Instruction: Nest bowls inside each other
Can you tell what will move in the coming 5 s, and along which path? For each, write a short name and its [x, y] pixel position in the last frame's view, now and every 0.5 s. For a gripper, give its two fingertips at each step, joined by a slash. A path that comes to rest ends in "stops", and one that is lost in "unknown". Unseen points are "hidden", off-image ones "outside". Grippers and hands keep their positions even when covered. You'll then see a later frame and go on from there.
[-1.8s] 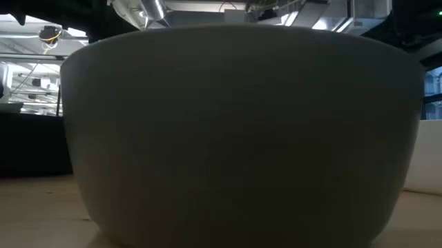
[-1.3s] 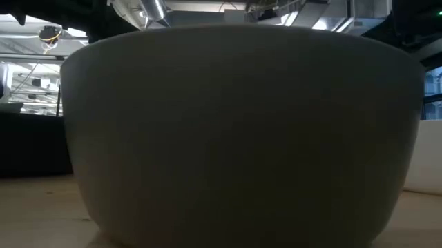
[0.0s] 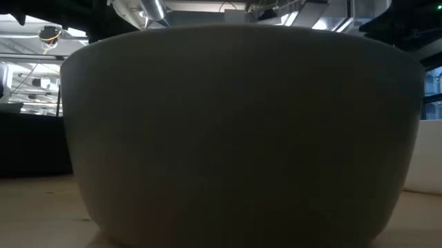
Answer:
robot's left gripper: [138, 38]/[141, 34] [138, 38]/[141, 34] [138, 38]/[141, 34] [138, 38]/[141, 34] [138, 39]/[141, 36] [137, 42]/[140, 39] [138, 45]/[140, 41] [136, 49]/[139, 45] stops
robot's right gripper: [363, 30]/[368, 37] [365, 35]/[372, 41] [364, 34]/[370, 41] [330, 52]/[330, 62] [343, 39]/[338, 49] [356, 53]/[347, 64] [363, 78]/[352, 86] [416, 112]/[398, 120] outside outside outside

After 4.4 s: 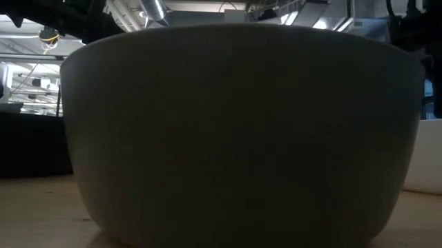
grey bowl: [242, 136] [242, 136] [242, 136] [242, 136] [242, 137] [242, 137] [242, 137] [248, 130] [256, 125] [247, 148] [247, 148]
white bowl: [430, 156] [430, 156] [432, 156] [420, 93] [377, 52] [319, 52] [262, 52] [254, 77] [256, 103] [247, 126] [247, 126]
robot's left gripper: [136, 50]/[139, 45] [136, 49]/[139, 45] [136, 49]/[139, 45] [136, 49]/[139, 45] [138, 53]/[140, 49] [136, 61]/[138, 57] stops
robot's right gripper: outside outside outside outside [349, 38]/[349, 39] [257, 16]/[256, 17] [238, 104]/[238, 105] [257, 127]/[257, 128] [256, 116]/[259, 128] [250, 80]/[255, 89] [305, 79]/[307, 80]

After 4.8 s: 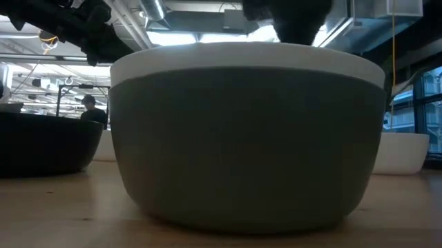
grey bowl: [247, 148] [247, 148] [247, 148] [247, 148] [247, 148] [247, 148] [247, 148] [247, 148] [247, 148] [247, 148] [268, 150]
white bowl: [247, 126] [247, 126] [247, 126] [247, 126] [247, 126] [247, 126] [247, 126] [247, 126] [247, 126] [247, 126] [268, 127]
white bowl: [390, 154] [390, 154] [390, 154] [390, 154] [391, 154] [383, 140] [331, 73] [292, 29] [273, 20] [253, 10] [272, 44]
robot's left gripper: [135, 62]/[137, 58] [135, 62]/[137, 59] [135, 63]/[137, 60] [134, 64]/[136, 61] [134, 64]/[136, 61] [134, 64]/[136, 61] [134, 64]/[136, 61] [134, 65]/[136, 62] [131, 70]/[133, 67] [131, 70]/[133, 68] [127, 76]/[129, 73]
robot's right gripper: [290, 84]/[291, 83] [331, 72]/[333, 78] [377, 122]/[375, 126] [379, 128]/[377, 131] [387, 153]/[384, 151] [385, 152]/[385, 152] [333, 75]/[333, 75] outside outside outside outside

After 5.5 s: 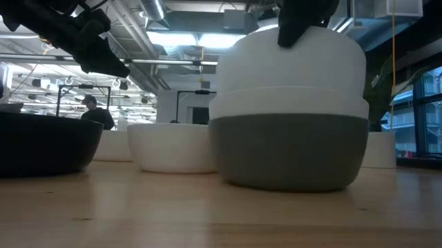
white bowl: [291, 77] [283, 91] [283, 90] [283, 104] [282, 118] [282, 123] stops
robot's left gripper: [127, 76]/[129, 74] [126, 78]/[127, 76] [125, 80]/[126, 77] [125, 80]/[126, 77] [125, 80]/[126, 77] [125, 80]/[126, 78] [125, 80]/[126, 78] [125, 80]/[126, 78] [125, 80]/[126, 78] [120, 84]/[122, 83] [121, 83]/[123, 82]
robot's right gripper: [282, 52]/[282, 52] [270, 64]/[271, 69] [258, 63]/[263, 77] [252, 84]/[256, 93] [238, 82]/[243, 91] [224, 45]/[228, 50] [216, 66]/[219, 69] [209, 73]/[212, 76] [185, 51]/[189, 57] [197, 82]/[201, 87] [229, 90]/[235, 95]

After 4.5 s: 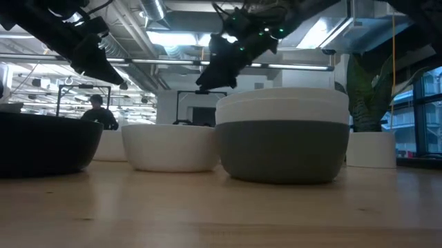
white bowl: [231, 147] [231, 147] [231, 147] [231, 147] [231, 147] [231, 147] [225, 140] [224, 101] [250, 42] [272, 43] [281, 74]
robot's left gripper: [120, 84]/[122, 83] [121, 83]/[123, 82] [121, 83]/[123, 82] [121, 82]/[124, 81] [121, 82]/[124, 81] [121, 83]/[124, 81] [122, 83]/[124, 81] [121, 83]/[124, 81] [122, 83]/[124, 80] [122, 82]/[125, 79] [126, 78]/[128, 75]
robot's right gripper: [197, 82]/[201, 87] [229, 90]/[235, 95] [248, 109]/[257, 113] [248, 127]/[257, 130] [251, 138]/[261, 141] [254, 148]/[262, 150] [256, 149]/[256, 149] [237, 100]/[237, 100] [261, 58]/[261, 58] [286, 82]/[286, 82] [290, 109]/[290, 109]

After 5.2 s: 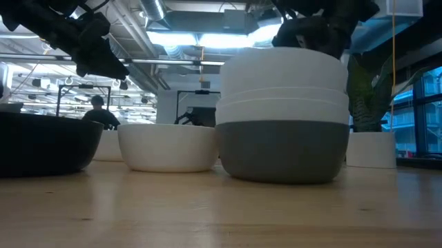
white bowl: [284, 88] [282, 100] [281, 111] [280, 116] stops
white bowl: [115, 145] [115, 145] [115, 145] [115, 145] [115, 145] [115, 145] [113, 145] [145, 112] [177, 67] [235, 40] [278, 31]
robot's left gripper: [126, 78]/[128, 75] [125, 79]/[128, 75] [126, 78]/[128, 75] [127, 98]/[127, 95] [122, 119]/[119, 117] [115, 139]/[113, 140] [114, 142]/[114, 143] [149, 105]/[149, 105] [173, 49]/[173, 48] [227, 22]/[227, 22] outside
robot's right gripper: [292, 115]/[292, 115] [277, 104]/[283, 112] [252, 78]/[258, 88] [238, 58]/[244, 65] [238, 59]/[245, 66] [242, 64]/[249, 70] [243, 65]/[249, 70] [269, 42]/[275, 47] [303, 41]/[310, 47] [301, 42]/[307, 50] [300, 39]/[306, 48]

